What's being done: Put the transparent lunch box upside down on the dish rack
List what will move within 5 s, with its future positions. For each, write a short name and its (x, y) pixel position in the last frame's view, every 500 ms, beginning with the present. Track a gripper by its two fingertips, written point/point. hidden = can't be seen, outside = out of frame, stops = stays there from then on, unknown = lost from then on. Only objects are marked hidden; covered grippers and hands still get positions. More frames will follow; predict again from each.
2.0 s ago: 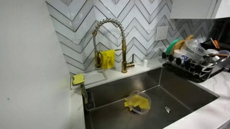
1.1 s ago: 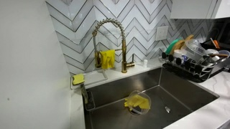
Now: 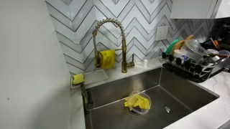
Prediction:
transparent lunch box: (194, 52) (194, 52) (194, 52) (194, 52) (194, 52) (194, 52) (194, 52) (193, 51) (191, 46) (191, 39) (190, 34)
gripper: outside/(221, 44) outside/(218, 42) (218, 37)/(201, 34) (202, 43)/(189, 36) (199, 47)/(189, 42) (193, 46)/(188, 43) (189, 48)/(183, 44) (184, 45)/(183, 44) (183, 39)/(182, 38) (183, 27)/(182, 27) (185, 27)/(184, 27)

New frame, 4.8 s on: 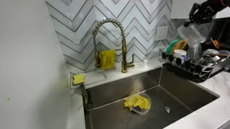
transparent lunch box: (191, 35) (189, 34) (184, 29) (184, 29) (184, 29) (181, 30) (175, 34) (171, 37) (168, 41) (162, 42) (160, 46)
gripper: (185, 27)/(184, 26) (184, 25)/(183, 24) (181, 19)/(181, 18) (182, 19)/(181, 18) (182, 18)/(181, 18) (180, 20)/(179, 19) (174, 22)/(174, 21) (172, 31)/(172, 30) (169, 30)/(169, 29) (164, 32)/(164, 31) (161, 37)/(161, 36)

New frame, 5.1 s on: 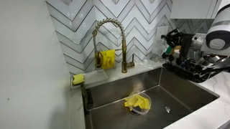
transparent lunch box: (160, 47) (160, 47) (159, 49) (159, 50) (159, 50) (159, 51) (159, 51) (159, 51) (160, 53) (161, 55) (162, 57)
gripper: (161, 37)/(161, 36) (161, 38)/(162, 37) (161, 39)/(161, 38) (163, 42)/(163, 41) (164, 44)/(164, 43) (164, 44)/(164, 43) (164, 44)/(163, 44) (165, 46)/(165, 45) (168, 49)/(168, 48) (169, 52)/(169, 51) (171, 55)/(171, 54)

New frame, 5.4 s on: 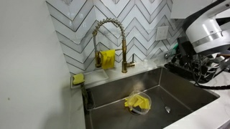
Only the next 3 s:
transparent lunch box: (162, 58) (163, 59) (165, 59) (167, 60) stops
gripper: (173, 57)/(173, 56) (174, 58)/(174, 57) (182, 65)/(181, 60) (187, 70)/(183, 59) (188, 67)/(181, 56) (193, 66)/(181, 56) (201, 49)/(182, 44)

